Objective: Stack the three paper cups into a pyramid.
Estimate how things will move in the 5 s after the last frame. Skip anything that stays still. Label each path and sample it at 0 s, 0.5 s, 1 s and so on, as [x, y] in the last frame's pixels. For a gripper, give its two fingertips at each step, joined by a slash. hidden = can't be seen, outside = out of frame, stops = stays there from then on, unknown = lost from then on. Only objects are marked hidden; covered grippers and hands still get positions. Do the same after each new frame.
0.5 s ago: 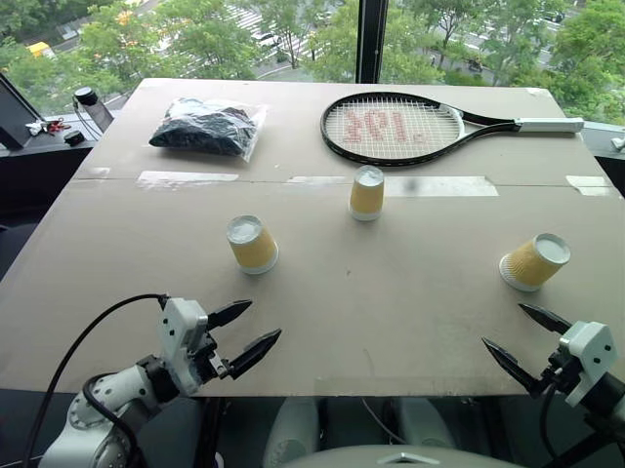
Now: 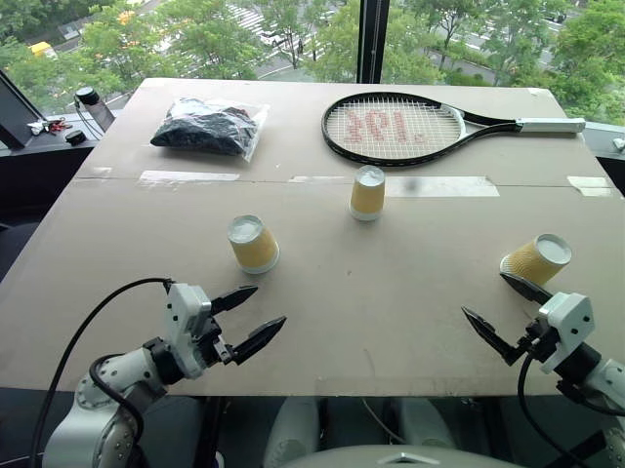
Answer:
yellow paper cup: [366, 193] [366, 193] [366, 193] [361, 191] [390, 200] [384, 211] stops
yellow paper cup: [253, 245] [253, 245] [253, 245] [253, 245] [253, 245] [253, 245] [253, 245] [253, 245] [257, 239] [282, 216] [325, 208]
left gripper: [258, 288]/[286, 317] [250, 279]/[279, 311] [243, 270]/[273, 304] [239, 272]/[270, 305] [237, 272]/[269, 304] [235, 270]/[266, 302] [212, 254]/[244, 278] [214, 230]/[246, 251] [246, 212]/[275, 238] [270, 194]/[299, 214] [317, 186]/[342, 205]
right gripper: [461, 307]/[500, 273] [409, 257]/[441, 231] [356, 206]/[383, 189] [345, 183]/[365, 174] [373, 193]/[395, 181] [369, 202]/[394, 191] [383, 234]/[406, 200] [409, 286]/[426, 230] [427, 312]/[449, 253] [425, 300]/[457, 246] [422, 333]/[451, 272]

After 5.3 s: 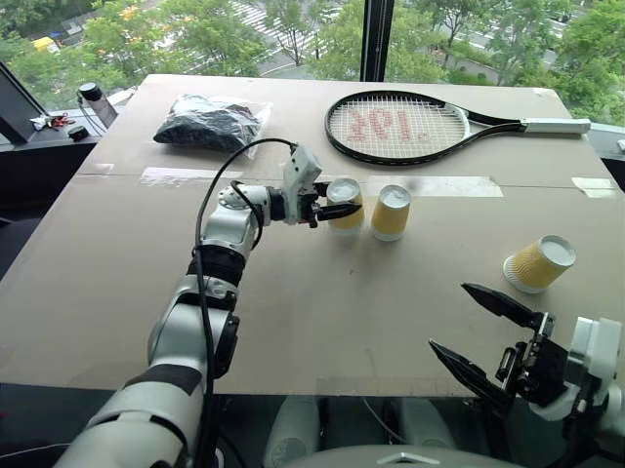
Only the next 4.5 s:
yellow paper cup: [534, 262] [534, 262] [534, 262] [534, 262] [534, 262] [532, 252] [456, 198] [382, 168] [369, 172] [370, 174]
left gripper: [338, 184]/[362, 205] [350, 188]/[370, 209] [337, 183]/[356, 208] [325, 200]/[337, 234] [332, 236]/[341, 281] [336, 240]/[347, 290] [293, 240]/[308, 283] [247, 254]/[266, 289] [226, 261]/[248, 294] [226, 260]/[248, 292]
right gripper: [429, 340]/[461, 284] [430, 337]/[466, 285] [448, 316]/[493, 273] [495, 280]/[550, 256] [528, 248]/[580, 245] [523, 233]/[563, 230] [444, 183]/[478, 167] [364, 156]/[394, 131] [351, 162]/[375, 136] [348, 170]/[372, 137]

